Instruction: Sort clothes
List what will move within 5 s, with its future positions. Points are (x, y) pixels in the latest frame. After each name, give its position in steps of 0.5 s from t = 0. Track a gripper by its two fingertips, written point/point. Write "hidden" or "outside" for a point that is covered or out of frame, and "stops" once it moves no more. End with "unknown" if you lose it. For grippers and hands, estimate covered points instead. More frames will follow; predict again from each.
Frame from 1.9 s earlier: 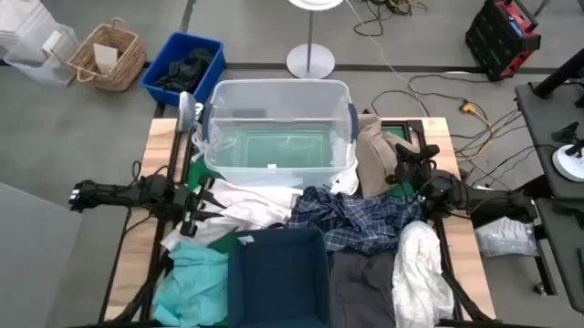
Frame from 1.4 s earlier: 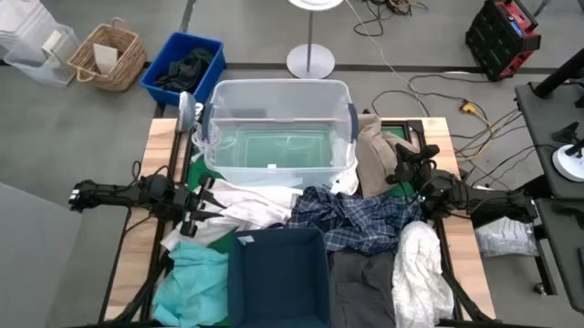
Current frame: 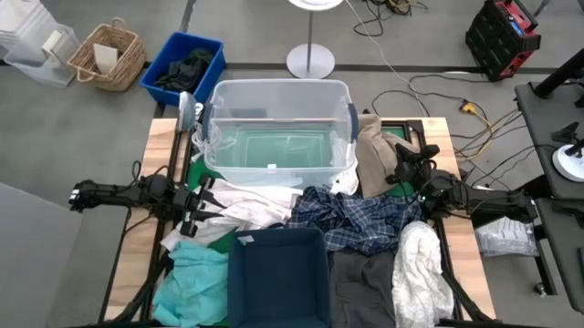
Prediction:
robot's left gripper: (225, 210)/(223, 216) (225, 210)/(223, 216) (222, 207)/(220, 212) (201, 194)/(197, 199) (194, 188)/(191, 194) (195, 186)/(191, 192) (180, 175)/(177, 180) (175, 157)/(173, 163) (199, 160)/(198, 167) (208, 160)/(206, 167) (224, 160)/(222, 165)
robot's right gripper: (395, 145)/(395, 144) (395, 145)/(395, 144) (395, 145)/(395, 144) (395, 144)/(395, 144) (379, 155)/(379, 154) (373, 164)/(373, 164) (394, 143)/(394, 142) (402, 126)/(403, 126) (413, 128)/(413, 128) (420, 133)/(420, 133) (403, 144)/(404, 144)

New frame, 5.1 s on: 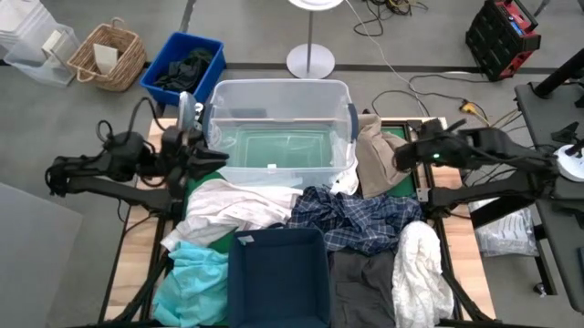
beige garment: (381, 156) (381, 156) (381, 156) (381, 156) (382, 153) (391, 135) (412, 105) (407, 79) (374, 61) (327, 58) (297, 61)
robot's left gripper: (228, 158)/(227, 162) (222, 150)/(220, 154) (199, 135)/(196, 139) (200, 133)/(198, 138) (200, 129)/(198, 134) (200, 129)/(198, 134) (198, 127)/(196, 132) (195, 116)/(194, 121) (191, 112)/(190, 117) stops
robot's right gripper: (400, 148)/(401, 148) (393, 164)/(400, 162) (381, 169)/(393, 162) (378, 171)/(388, 167) (380, 167)/(381, 167) (393, 137)/(393, 137) (414, 84)/(414, 84) (416, 48)/(416, 48) (385, 14)/(386, 14) outside (302, 11)/(302, 11)

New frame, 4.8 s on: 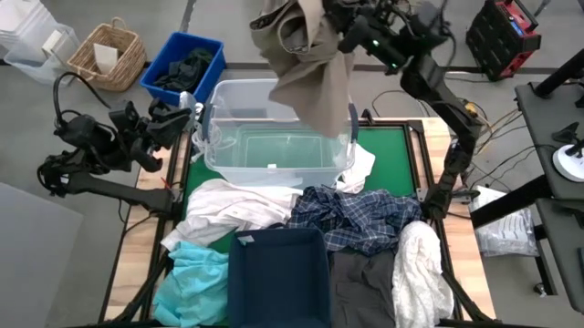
beige garment: (306, 56) (287, 70) (287, 89) (290, 103) (296, 112) (298, 120) (294, 125) (289, 127) (287, 135) (287, 141) (287, 142)
robot's left gripper: (191, 112)/(190, 116) (181, 108)/(179, 112) (178, 106)/(177, 111) (178, 106)/(177, 111) (178, 106)/(177, 111) (179, 106)/(178, 111) (176, 105)/(176, 110) (176, 105)/(175, 110) (178, 107)/(177, 112) (182, 101)/(183, 106) (218, 102)/(220, 107)
robot's right gripper: outside (285, 38)/(285, 38) (282, 74)/(282, 74) (295, 96)/(295, 96) (310, 106)/(310, 106) (312, 101)/(312, 100) (305, 123)/(305, 123) (295, 123)/(295, 122) (288, 115)/(288, 101) (307, 111)/(311, 96) (326, 141)/(325, 130)

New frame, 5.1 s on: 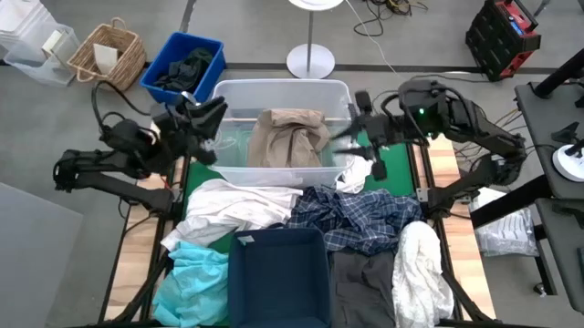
robot's left gripper: (222, 97)/(224, 101) (224, 81)/(225, 83) (239, 66)/(242, 68) (269, 89)/(272, 92) (267, 144)/(268, 149) (243, 181)/(244, 187) (228, 181)/(228, 186) (223, 194)/(223, 199) (225, 194)/(226, 200) (212, 209)/(213, 214) (208, 203)/(209, 210)
robot's right gripper: (333, 152)/(330, 142) (365, 181)/(363, 175) (373, 183)/(369, 174) (374, 179)/(370, 166) (359, 163)/(358, 150) (366, 174)/(366, 163) (388, 185)/(391, 175) (388, 181)/(390, 170) (372, 187)/(375, 177) (371, 187)/(374, 177) (369, 170)/(373, 160)

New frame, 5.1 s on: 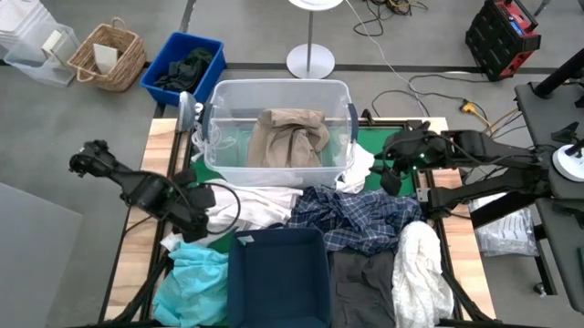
white button-up shirt: (231, 210) (231, 210) (231, 211) (232, 212) (230, 210) (224, 203) (233, 197) (232, 188) (229, 171) (229, 210) (268, 235)
robot's left gripper: (206, 204)/(208, 211) (212, 209)/(214, 219) (215, 207)/(219, 221) (216, 219)/(216, 220) (213, 213)/(213, 213) (208, 189)/(208, 189) (211, 177)/(211, 177) (205, 153)/(205, 153) (171, 119)/(171, 119) (181, 154)/(181, 154) (239, 199)/(239, 199)
robot's right gripper: (369, 169)/(373, 158) (366, 169)/(370, 159) (362, 171)/(367, 161) (359, 170)/(364, 160) (356, 166)/(360, 156) (352, 164)/(356, 153) (350, 157)/(354, 146) (350, 155)/(355, 144) (350, 154)/(355, 143) stops

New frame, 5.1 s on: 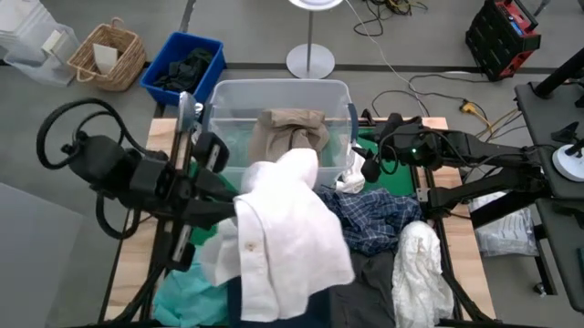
white button-up shirt: (278, 239) (274, 238) (269, 238) (264, 251) (266, 259) (266, 262) (266, 267) (266, 269) (269, 276) stops
robot's left gripper: (243, 203)/(243, 203) (242, 218)/(242, 218) (255, 216)/(255, 217) (253, 252)/(253, 252) (256, 259)/(256, 259) (261, 262)/(260, 266) (252, 227)/(251, 235) (239, 213)/(239, 213) (261, 261)/(261, 261) (263, 268)/(263, 268) (259, 264)/(259, 264)

